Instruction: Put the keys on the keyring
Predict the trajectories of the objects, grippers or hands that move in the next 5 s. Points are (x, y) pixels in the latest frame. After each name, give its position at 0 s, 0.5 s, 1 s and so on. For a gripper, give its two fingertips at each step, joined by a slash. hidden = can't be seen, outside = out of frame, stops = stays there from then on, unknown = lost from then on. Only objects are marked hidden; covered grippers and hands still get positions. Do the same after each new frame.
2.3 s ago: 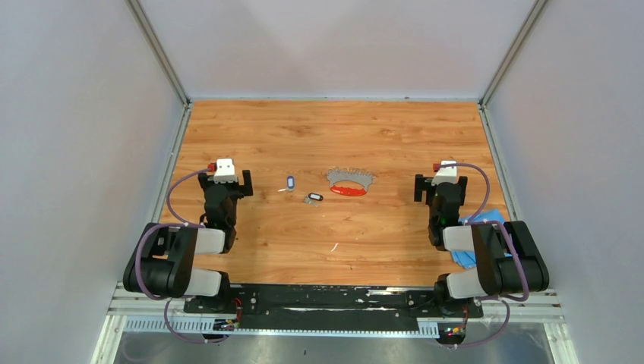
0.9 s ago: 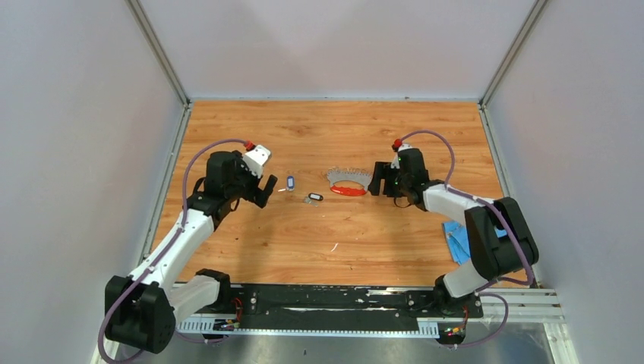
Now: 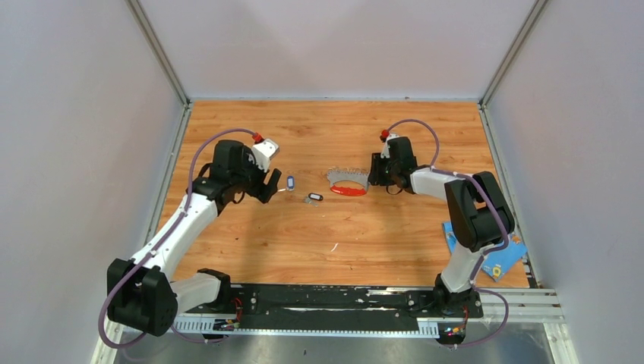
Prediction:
metal keyring plate with red handle: (350, 182) (349, 183) (341, 184) (334, 183) (332, 191) (325, 222) (329, 228) (308, 235) (310, 232) stops
robot's left gripper: (259, 175)/(276, 189) (259, 181)/(275, 193) (261, 182)/(272, 193) (282, 166)/(291, 194) (303, 166)/(307, 198) (314, 184)/(315, 216) (312, 214)/(312, 214) (307, 216)/(306, 226) (308, 215)/(306, 231) (307, 223)/(307, 225) (304, 224)/(304, 225)
robot's right gripper: (369, 179)/(377, 178) (372, 183)/(372, 183) (360, 179)/(360, 179) (348, 169)/(348, 169) (336, 173)/(336, 173) (312, 206)/(312, 206) (308, 208)/(308, 208) (307, 210)/(307, 210) (305, 213)/(305, 213) (300, 211)/(300, 211) (298, 208)/(298, 208)

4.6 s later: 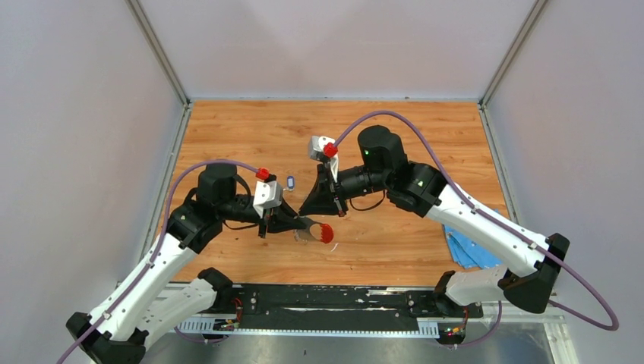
metal keyring plate with red handle: (313, 231) (309, 230) (305, 224) (305, 218) (308, 217) (314, 222) (312, 222) (312, 222) (311, 223) (310, 226) (309, 230)
robot's left gripper: (307, 225)/(306, 226) (302, 224)/(302, 225) (298, 219)/(298, 220) (298, 215)/(298, 216) (294, 200)/(298, 227) (289, 192)/(294, 222) (293, 194)/(296, 221) (297, 200)/(298, 212) (293, 203)/(294, 210) (292, 207)/(293, 214) (285, 199)/(288, 217)
robot's right gripper: (299, 211)/(299, 211) (298, 209)/(298, 204) (307, 227)/(306, 198) (302, 220)/(303, 198) (302, 209)/(302, 209) (305, 212)/(305, 212) (302, 211)/(302, 211) (301, 211)/(301, 211) (301, 212)/(301, 212) (300, 215)/(300, 215) (299, 219)/(299, 219)

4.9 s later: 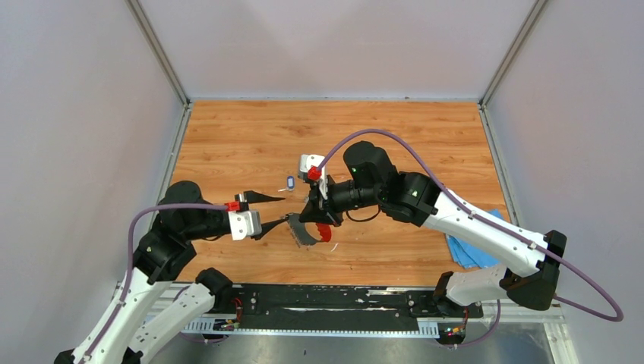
metal keyring plate with red handle: (309, 230) (309, 232) (309, 232) (309, 233) (309, 236) (309, 241) (309, 243) stops
robot's left gripper: (286, 199)/(289, 217) (286, 209)/(287, 222) (288, 213)/(289, 223) (289, 219)/(289, 219) (285, 222)/(285, 222) (284, 216)/(284, 226) (282, 222)/(282, 233) (284, 225)/(283, 232) (283, 231)/(283, 231) stops
robot's right gripper: (299, 219)/(299, 219) (299, 221)/(299, 221) (299, 221)/(299, 221) (299, 222)/(299, 222) (298, 224)/(298, 224) (298, 229)/(298, 229) (298, 231)/(298, 231) stops

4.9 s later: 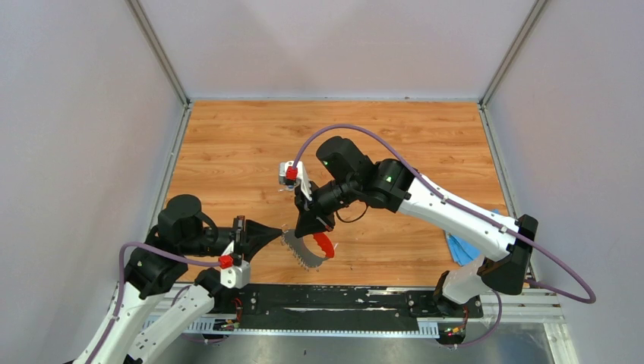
robot's left gripper: (282, 233)/(282, 233) (281, 233)/(281, 233) (280, 230)/(280, 230) (282, 224)/(280, 243) (283, 230)/(282, 242) (279, 235)/(278, 250) (280, 237)/(279, 248) (277, 242)/(277, 245) (277, 244)/(277, 244) stops

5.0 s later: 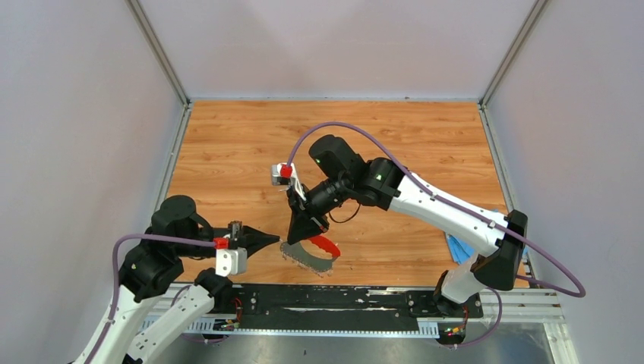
metal keyring plate with red handle: (310, 254) (279, 241) (270, 246) (290, 244) (288, 239) (285, 236) (286, 242) (286, 242) (287, 246) (290, 255) (286, 257)
robot's left gripper: (280, 239)/(280, 239) (281, 237)/(281, 237) (281, 234)/(281, 234) (284, 224)/(284, 224) (284, 222)/(284, 222) (285, 217)/(286, 237) (288, 229)/(288, 233) (288, 231)/(288, 232) (288, 233)/(288, 233) (280, 244)/(280, 244) (279, 251)/(279, 251)
robot's right gripper: (288, 242)/(288, 241) (290, 244)/(288, 238) (296, 241)/(295, 221) (285, 229)/(286, 217) (284, 224)/(284, 224) (288, 229)/(288, 229) (290, 229)/(290, 229) (289, 231)/(289, 231) (290, 235)/(289, 230) (313, 233)/(313, 213) (314, 232)/(315, 213)

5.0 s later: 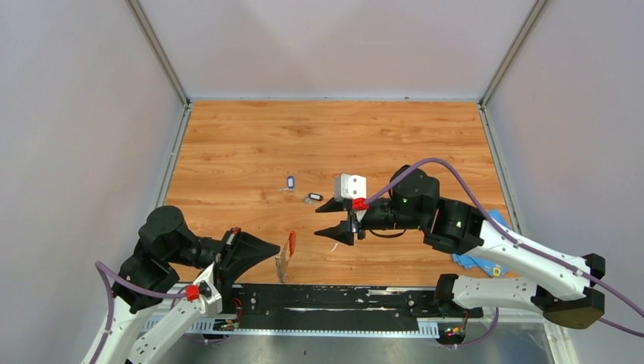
metal keyring plate with red handle: (286, 256) (294, 247) (298, 239) (294, 239) (296, 241) (296, 233) (289, 237) (287, 237) (285, 238) (279, 243) (278, 250)
robot's left gripper: (280, 251)/(280, 251) (289, 234)/(289, 234) (292, 228)/(292, 228) (291, 228)/(291, 228) (291, 227)/(291, 227) (291, 222)/(291, 230) (289, 222)/(289, 222) (287, 219)/(287, 219) (281, 224)/(281, 224) (274, 235)/(274, 235) (267, 245)/(267, 245)
robot's right gripper: (313, 232)/(314, 212) (306, 221)/(306, 204) (294, 233)/(292, 222) (292, 228)/(291, 223) (290, 226)/(290, 226) (288, 224)/(288, 224) (288, 225)/(288, 225) (287, 230)/(287, 223) (306, 198)/(311, 180) (320, 188)/(328, 178) (314, 185)/(317, 177)

